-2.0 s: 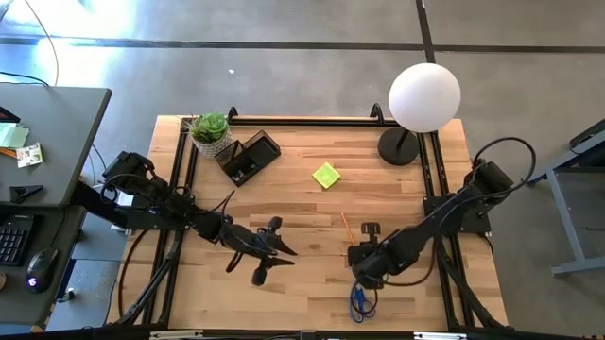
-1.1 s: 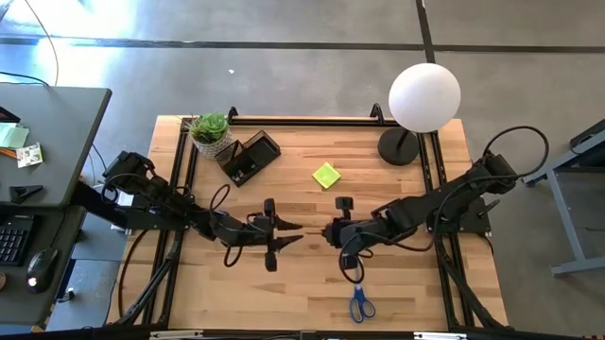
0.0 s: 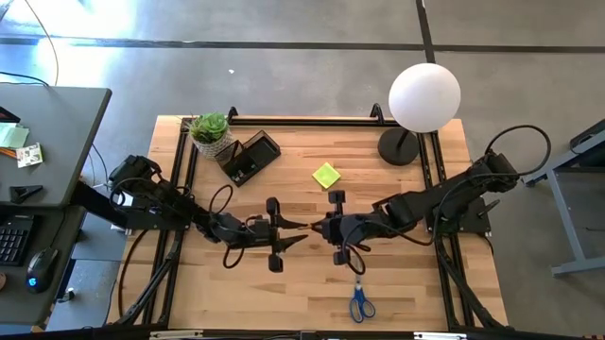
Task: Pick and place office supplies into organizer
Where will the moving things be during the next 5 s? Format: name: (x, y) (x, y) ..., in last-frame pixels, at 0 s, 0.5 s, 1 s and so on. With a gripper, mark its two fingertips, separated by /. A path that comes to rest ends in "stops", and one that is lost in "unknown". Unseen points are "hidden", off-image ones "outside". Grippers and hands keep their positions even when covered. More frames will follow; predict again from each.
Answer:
orange pencil: (320, 228) (319, 227) (318, 226) (318, 226) (296, 205) (254, 172) (232, 159) (229, 160) stops
robot's left gripper: (308, 229)/(308, 237) (307, 227)/(308, 235) (307, 225)/(307, 233) (309, 223)/(309, 224) (302, 207)/(302, 207) (259, 159)/(259, 159) (244, 148)/(244, 148) (230, 140)/(230, 140) (224, 143)/(225, 143) (224, 147)/(225, 147) (221, 144)/(228, 149)
robot's right gripper: (312, 227)/(312, 225) (311, 227)/(311, 225) (310, 226)/(310, 225) (311, 230)/(311, 227) (321, 239)/(320, 229) (314, 248)/(312, 238) (307, 232)/(307, 224) stops

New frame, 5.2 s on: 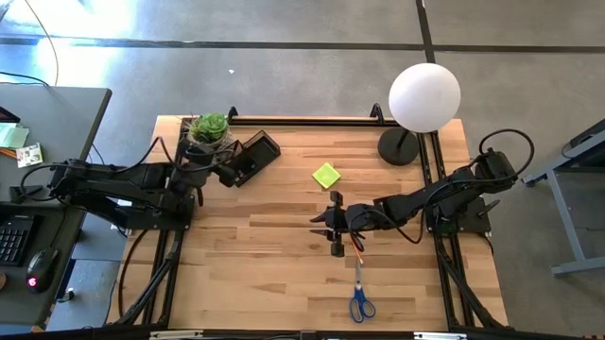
robot's left gripper: (223, 143)/(230, 149) (255, 169)/(257, 177) (287, 198)/(286, 205) (290, 199)/(289, 206) (288, 198)/(287, 205) (290, 207)/(289, 214) (308, 221)/(306, 228) (330, 246)/(326, 252) (329, 241)/(325, 247) (320, 238)/(317, 244) (321, 240)/(318, 246)
robot's right gripper: (310, 230)/(310, 222) (314, 234)/(314, 226) (355, 244)/(353, 236) (362, 251)/(356, 247) (355, 249)/(348, 247) (356, 247)/(352, 241) (361, 257)/(364, 250) (366, 268)/(370, 262) (358, 264)/(363, 259) (354, 260)/(360, 255) (358, 254)/(361, 251)

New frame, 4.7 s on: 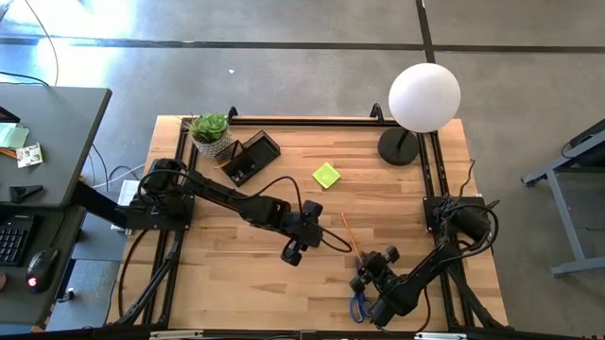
robot's left gripper: (319, 236)/(316, 242) (323, 248)/(320, 255) (322, 252)/(318, 258) (322, 252)/(319, 258) (322, 251)/(319, 257) (334, 243)/(330, 248) (342, 241)/(338, 245) (346, 238)/(343, 242) stops

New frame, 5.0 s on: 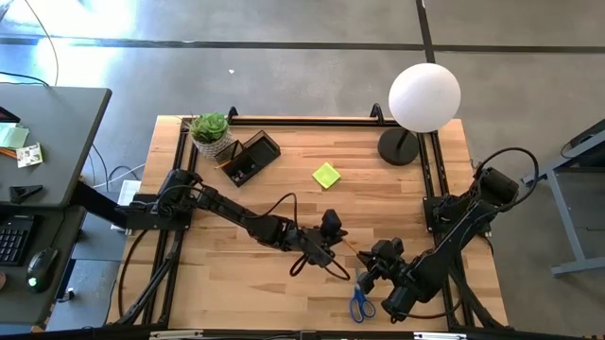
orange pencil: (346, 242) (346, 244) (337, 231) (327, 219) (278, 180) (237, 148) (233, 142) (232, 136) (230, 138) (231, 139) (233, 144)
robot's left gripper: (347, 234)/(343, 238) (344, 236)/(343, 237) (340, 233)/(340, 233) (325, 217)/(325, 217) (270, 164)/(270, 164) (244, 149)/(244, 149) (237, 144)/(238, 144) (234, 137)/(235, 138) (232, 140)/(233, 140) (234, 141)/(234, 142) (237, 146)/(238, 147)
robot's right gripper: (357, 255)/(358, 254) (357, 255)/(358, 254) (356, 257)/(360, 252) (369, 256)/(374, 247) (360, 237)/(365, 230) (347, 212)/(352, 207) (335, 226)/(339, 220) (296, 241)/(296, 234) (291, 232)/(291, 228) (275, 202)/(276, 199) (243, 151)/(245, 140)

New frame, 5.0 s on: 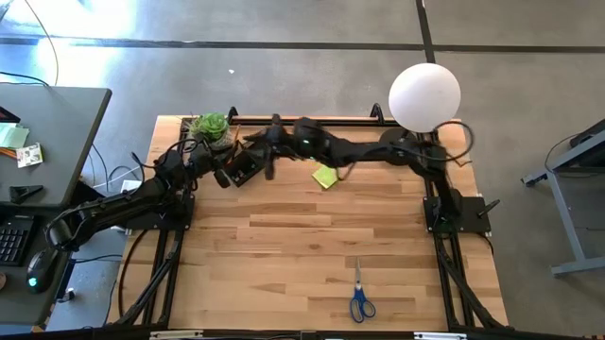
robot's left gripper: (237, 146)/(238, 147) (239, 150)/(239, 151) (239, 150)/(239, 151) (238, 149)/(239, 150) (234, 141)/(237, 146) (228, 129)/(238, 142) (221, 126)/(228, 138) (214, 129)/(219, 139) (215, 130)/(220, 140) (221, 141)/(224, 151) (225, 150)/(226, 160)
robot's right gripper: (243, 151)/(245, 140) (231, 144)/(233, 135) (236, 129)/(239, 120) (234, 137)/(236, 131) (234, 137)/(234, 136) (237, 128)/(237, 128) (239, 136)/(239, 136) (238, 140)/(239, 139) (235, 142)/(238, 134) (274, 173)/(274, 163) (315, 231)/(314, 222)

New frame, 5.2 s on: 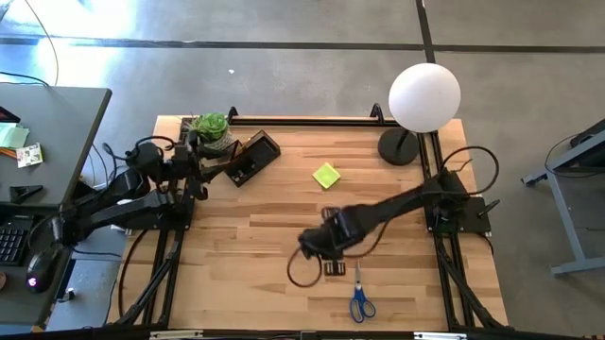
blue-handled scissors: (360, 295) (360, 295) (360, 295) (359, 295) (353, 292) (338, 280) hidden (337, 280) (337, 279) (337, 279) hidden
robot's left gripper: (229, 154)/(230, 164) (264, 178)/(264, 189) (292, 208)/(288, 219) (286, 219)/(282, 229) (286, 218)/(283, 228) (276, 210)/(273, 221) (266, 208)/(262, 219) stops
robot's right gripper: (324, 248)/(324, 239) (353, 290)/(355, 280) (363, 305)/(359, 296) (365, 313)/(358, 306) (358, 309)/(351, 303) (310, 266)/(309, 258) (335, 294)/(330, 286) (337, 299)/(332, 292) (335, 298)/(329, 291) (334, 294)/(326, 287) (331, 291)/(326, 286)

